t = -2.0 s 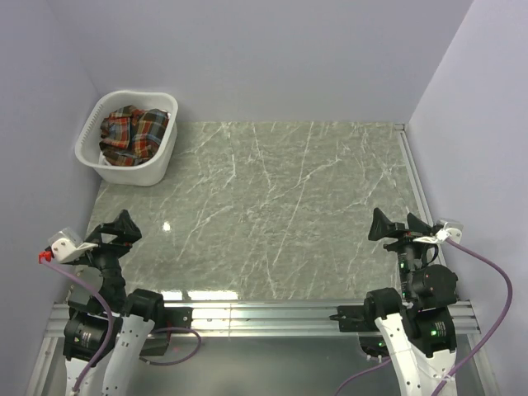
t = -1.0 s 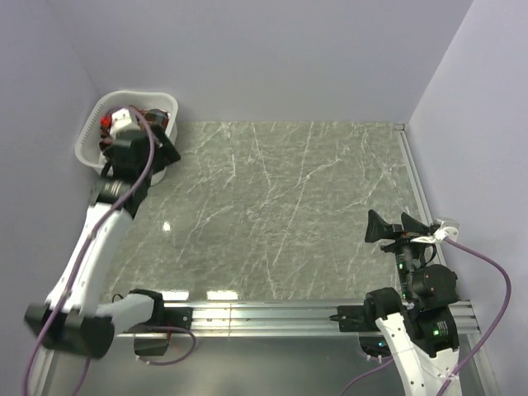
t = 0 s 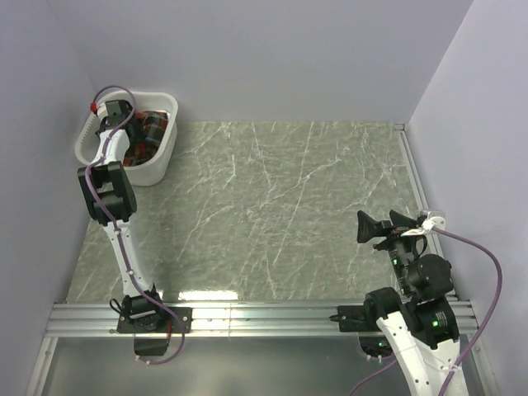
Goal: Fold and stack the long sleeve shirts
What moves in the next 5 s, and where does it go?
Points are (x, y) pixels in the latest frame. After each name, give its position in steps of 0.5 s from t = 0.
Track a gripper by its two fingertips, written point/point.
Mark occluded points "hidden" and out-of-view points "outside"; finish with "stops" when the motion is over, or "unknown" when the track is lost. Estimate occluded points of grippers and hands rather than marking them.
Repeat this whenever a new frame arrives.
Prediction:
plaid long sleeve shirt: (134, 137) (130, 130) (126, 122) (160, 90) (194, 153) (203, 179) (203, 178) (206, 165) (214, 138) (232, 125) (279, 178)
robot's left gripper: (122, 151)/(136, 139) (120, 123)/(120, 123) (110, 84)/(110, 84) outside (259, 128)/(283, 133) (151, 134)/(177, 119) (163, 138)/(180, 128) (158, 105)/(158, 105) outside (234, 16)/(234, 16) (218, 168)/(223, 168)
robot's right gripper: (359, 209)/(388, 209) (358, 210)/(386, 209) (357, 210)/(386, 209) (359, 212)/(387, 210) (359, 212)/(388, 210) (356, 213)/(385, 210) (356, 214)/(384, 210) (355, 213)/(384, 210) (355, 214)/(384, 210) (355, 214)/(384, 210) (350, 212)/(378, 208)

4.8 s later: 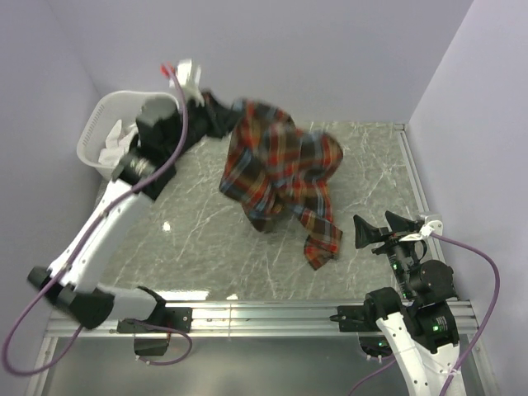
plaid long sleeve shirt: (284, 170) (269, 194) (263, 204) (263, 203) (274, 199) (279, 202) (280, 204) (280, 204) (279, 205) (276, 211) (275, 213)
robot's left gripper: (240, 111)/(243, 111) (181, 213)/(205, 205) (202, 189)/(226, 181) (221, 186)/(241, 179) (207, 200)/(207, 200) (194, 223)/(195, 222) (196, 177)/(217, 164) (207, 152)/(226, 143) (211, 175)/(228, 169) (183, 223)/(200, 215) (178, 195)/(195, 181)
robot's right gripper: (355, 214)/(384, 210) (326, 200)/(349, 197) (292, 187)/(315, 189) (294, 188)/(304, 190) (325, 168)/(325, 168) (342, 208)/(355, 213) (340, 196)/(363, 204) (336, 196)/(360, 203) (332, 201)/(355, 207) stops

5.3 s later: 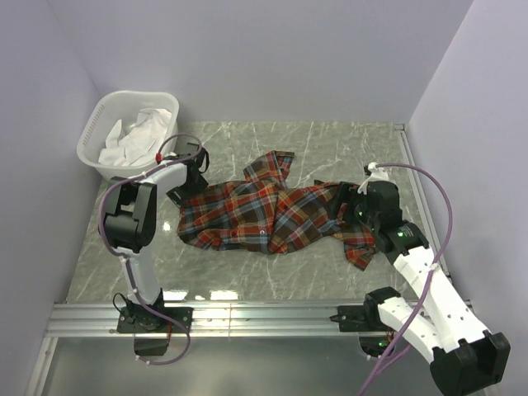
plaid long sleeve shirt: (275, 213) (275, 213) (271, 214) (269, 223) (268, 235) (266, 234) (263, 232) (286, 156) (281, 162) (271, 181) (264, 196)
robot's left gripper: (182, 206)/(197, 193) (184, 203)/(196, 193) (183, 201)/(183, 201) (163, 210)/(163, 210) (161, 234)/(161, 234) (162, 232)/(162, 232) (161, 207)/(161, 207) (155, 92)/(155, 92) (141, 125)/(141, 124) (146, 224)/(164, 202) (177, 206)/(199, 191)
robot's right gripper: (325, 205)/(348, 208) (319, 182)/(342, 185) (301, 168)/(323, 170) (315, 219)/(326, 221) (310, 214)/(326, 216) (306, 219)/(325, 220) (318, 214)/(318, 214) (345, 105)/(345, 105) (354, 140)/(354, 140) (340, 200)/(356, 203) (312, 189)/(329, 193)

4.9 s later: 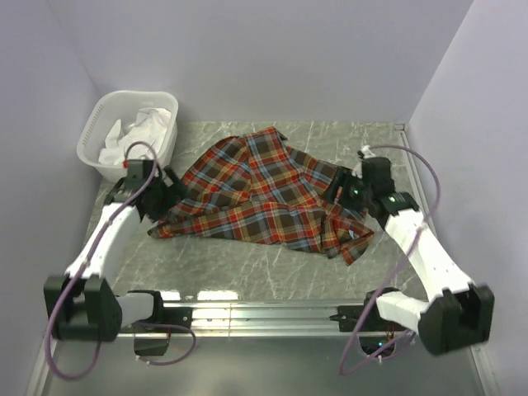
plaid long sleeve shirt: (264, 196) (264, 196) (264, 196) (264, 196) (264, 197) (262, 203) (262, 210) (262, 210) (259, 213) (247, 218) (231, 224)
robot's left gripper: (169, 212)/(190, 195) (178, 205)/(202, 194) (176, 211)/(200, 200) (176, 211)/(200, 200) (174, 211)/(198, 200) (173, 211)/(197, 200) (182, 204)/(207, 195) (225, 206)/(250, 203) (209, 236)/(236, 232) (196, 243)/(222, 237) (176, 224)/(201, 212)
robot's right gripper: (321, 196)/(338, 201) (290, 159)/(305, 162) (288, 165)/(302, 168) (292, 170)/(296, 170) (284, 160)/(284, 160) (275, 251)/(275, 251) (292, 226)/(309, 221) (351, 191)/(367, 206) (355, 194)/(368, 208) (337, 184)/(337, 184) (250, 266)/(256, 257)

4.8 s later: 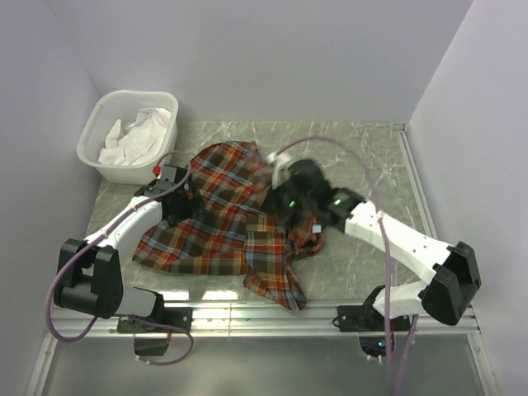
plaid long sleeve shirt: (233, 222) (229, 228) (229, 228) (229, 228) (231, 224) (254, 210) stops
robot's left gripper: (178, 224)/(203, 213) (179, 227)/(203, 215) (184, 233)/(208, 222) (186, 239)/(211, 229) (186, 239)/(212, 230) (186, 239)/(212, 231) (188, 237)/(214, 228) (194, 204)/(220, 196) (193, 209)/(218, 202) (196, 186)/(221, 178) (195, 192)/(220, 184)
robot's right gripper: (261, 209)/(261, 209) (264, 240)/(280, 229) (304, 206)/(328, 216) (304, 201)/(313, 207) (317, 173)/(317, 173) (368, 94)/(368, 94) (357, 93)/(377, 103) (307, 205)/(324, 213) (313, 242)/(332, 253) (333, 252)/(349, 270) (340, 228)/(350, 239)

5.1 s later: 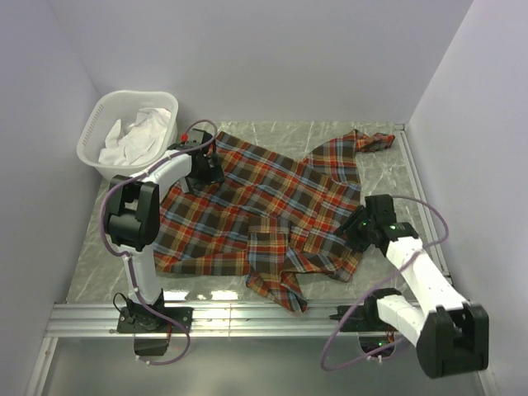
plaid long sleeve shirt: (256, 210) (257, 210) (262, 212) (265, 214) (267, 214) (271, 199) (271, 197) (273, 195) (274, 178) stops
robot's left gripper: (195, 193)/(219, 185) (188, 206)/(211, 194) (190, 227)/(209, 209) (184, 195)/(206, 181) (190, 193)/(212, 182) (197, 175)/(218, 164) (191, 180)/(216, 167) (195, 222)/(218, 210) (198, 204)/(219, 190) (185, 198)/(211, 188) (181, 202)/(207, 194)
robot's right gripper: (334, 232)/(345, 243) (336, 231)/(344, 240) (368, 196)/(375, 206) (320, 184)/(331, 191) (332, 200)/(342, 208) (349, 173)/(359, 182) (330, 187)/(346, 197) (341, 211)/(355, 222) (342, 174)/(355, 184) (317, 188)/(335, 193) (309, 225)/(328, 225)

